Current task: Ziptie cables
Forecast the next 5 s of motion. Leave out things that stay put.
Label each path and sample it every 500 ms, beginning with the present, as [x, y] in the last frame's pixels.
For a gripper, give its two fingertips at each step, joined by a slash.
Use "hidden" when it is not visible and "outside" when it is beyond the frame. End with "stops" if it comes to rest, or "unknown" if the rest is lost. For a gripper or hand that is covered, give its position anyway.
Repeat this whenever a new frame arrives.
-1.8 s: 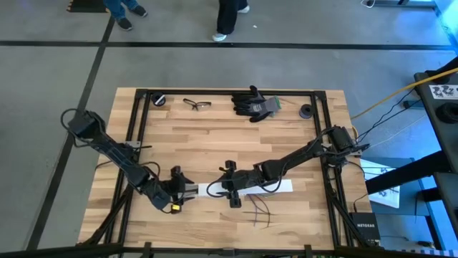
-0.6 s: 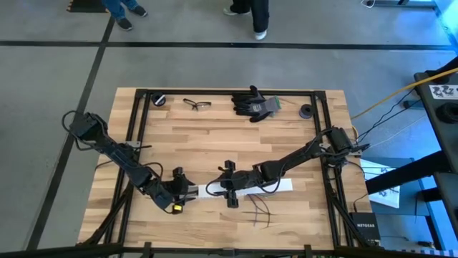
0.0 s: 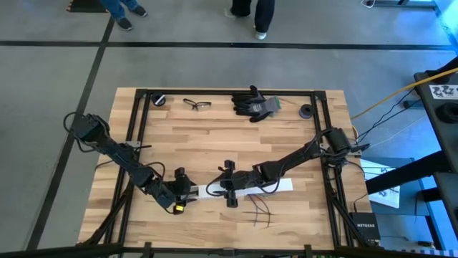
white slotted cable duct: [245, 188] [245, 188] [245, 188] [245, 188] [238, 189] [230, 189] [231, 188] [232, 189] [232, 191] stops
bundle of thin cables: [233, 193] [233, 194] [233, 194] [232, 194] [226, 195] [219, 194] [219, 194] [220, 195] [221, 196] stops
black zip tie: hidden hidden hidden hidden hidden [165, 200] hidden [159, 208] stops
robot's left gripper: [197, 186]/[196, 199] [198, 186]/[198, 200] [197, 188]/[197, 200] [197, 188]/[197, 200] [196, 190]/[196, 202] [196, 188]/[196, 200] [180, 188]/[180, 200] [181, 188]/[181, 200] [181, 189]/[181, 201] [182, 188]/[181, 202] [182, 193]/[181, 205]
robot's right gripper: [213, 191]/[213, 181] [210, 190]/[210, 181] [210, 193]/[210, 183] [214, 199]/[214, 189] [207, 199]/[207, 192] [196, 196]/[196, 192] [201, 196]/[201, 187] [201, 198]/[201, 185] [200, 197]/[200, 185] [199, 198]/[199, 185] [200, 202]/[200, 191]

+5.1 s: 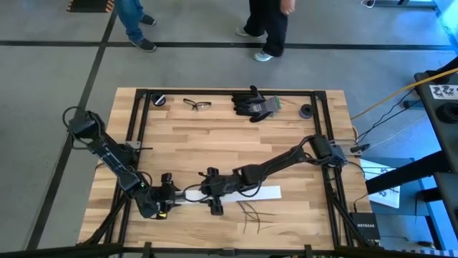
bundle of thin cables: [221, 199] [222, 199] [224, 200] [227, 198] [228, 200] [228, 201] [229, 202] stops
black zip tie: [157, 206] [157, 206] [158, 207] [160, 208] hidden hidden hidden [170, 211] hidden hidden hidden
robot's left gripper: [182, 193]/[181, 204] [183, 193]/[182, 204] [186, 193]/[186, 204] [189, 193]/[189, 204] [188, 195]/[187, 208] [191, 195]/[190, 209] [193, 196]/[192, 206] [193, 196]/[192, 206] [193, 196]/[192, 206] [187, 196]/[185, 210] [190, 198]/[189, 212]
robot's right gripper: [200, 202]/[200, 191] [201, 200]/[201, 192] [194, 200]/[195, 195] [195, 196]/[195, 195] [208, 198]/[208, 188] [211, 201]/[212, 189] [208, 209]/[208, 197] [200, 211]/[201, 200] [191, 210]/[191, 199] [201, 206]/[201, 194] [203, 208]/[204, 196]

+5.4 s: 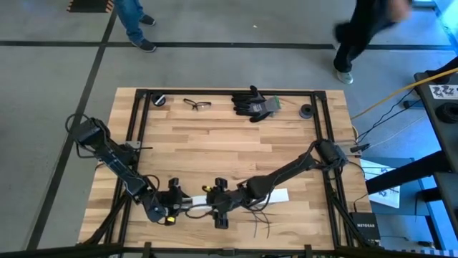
robot's left gripper: [190, 199]/[189, 209] [190, 199]/[190, 209] [193, 199]/[192, 211] [187, 197]/[185, 211] [183, 195]/[182, 209] [182, 197]/[181, 212] [181, 200]/[179, 214] [181, 203]/[178, 217] [185, 198]/[184, 212] [184, 193]/[184, 207] [185, 195]/[185, 206]
robot's right gripper: [206, 213]/[206, 200] [201, 215]/[202, 204] [192, 215]/[193, 204] [193, 214]/[193, 202] [194, 215]/[193, 203] [191, 215]/[191, 204] [192, 218]/[191, 204] [200, 213]/[199, 200] [204, 212]/[203, 200] [205, 212]/[204, 200] [205, 216]/[204, 204]

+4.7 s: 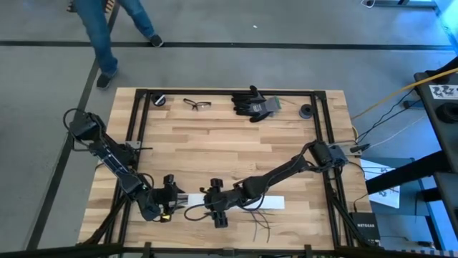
white slotted cable duct: [236, 201] [235, 203] [232, 202] [229, 193] [228, 193] [229, 198] [230, 202] [226, 203] [226, 201] [225, 197] [225, 192]
bundle of thin cables: [227, 206] [227, 208] [225, 207] [223, 199] [223, 199] [222, 203] [222, 207] [220, 208] [220, 206] [219, 202] [219, 198]
robot's left gripper: [185, 194]/[185, 207] [185, 195]/[185, 205] [186, 196]/[185, 206] [181, 201]/[179, 215] [178, 201]/[178, 215] [181, 195]/[181, 208] [180, 197]/[180, 207] [181, 198]/[181, 208] [179, 197]/[178, 211] [176, 200]/[175, 212] [177, 197]/[177, 209]
robot's right gripper: [205, 213]/[204, 200] [203, 217]/[203, 205] [191, 212]/[191, 200] [195, 210]/[194, 198] [200, 209]/[200, 197] [202, 211]/[201, 199] [203, 218]/[203, 206] [191, 213]/[191, 201] [191, 212]/[190, 201] [191, 212]/[191, 201] [200, 211]/[200, 199]

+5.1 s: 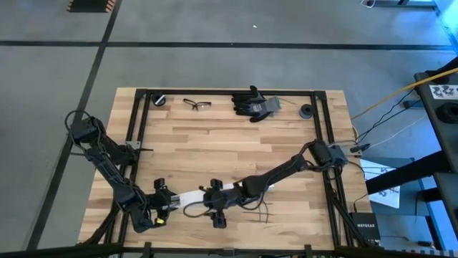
robot's right gripper: [203, 213]/[203, 201] [202, 210]/[201, 198] [201, 206]/[201, 194] [200, 207]/[200, 195] [198, 210]/[199, 198] [189, 213]/[190, 201] [187, 214]/[187, 203] [186, 214]/[186, 202] [186, 214]/[186, 202] [199, 213]/[198, 201] [186, 213]/[186, 202]

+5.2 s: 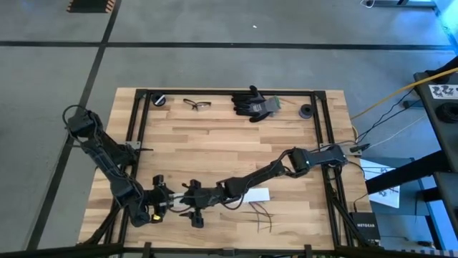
white slotted cable duct: [221, 197] [219, 194] [220, 193] [218, 196] [214, 199] [212, 194] [213, 190] [217, 188] stops
bundle of thin cables: [217, 202] [215, 200] [215, 199] [215, 201] [211, 203] [209, 199] [210, 195] [213, 193] stops
robot's left gripper: [177, 194]/[177, 204] [170, 197]/[169, 210] [170, 198]/[169, 208] [170, 198]/[170, 208] [172, 199]/[171, 209] [164, 200]/[163, 210] [159, 196]/[157, 209] [164, 196]/[164, 208] [166, 194]/[167, 206] [166, 193]/[167, 205] [169, 191]/[170, 200]
robot's right gripper: [182, 214]/[183, 203] [182, 214]/[182, 202] [181, 215]/[181, 203] [190, 216]/[189, 203] [177, 218]/[177, 207] [177, 217]/[177, 205] [178, 216]/[177, 204] [183, 204]/[183, 192] [188, 202]/[187, 190] [187, 202]/[187, 189] [191, 205]/[191, 193]

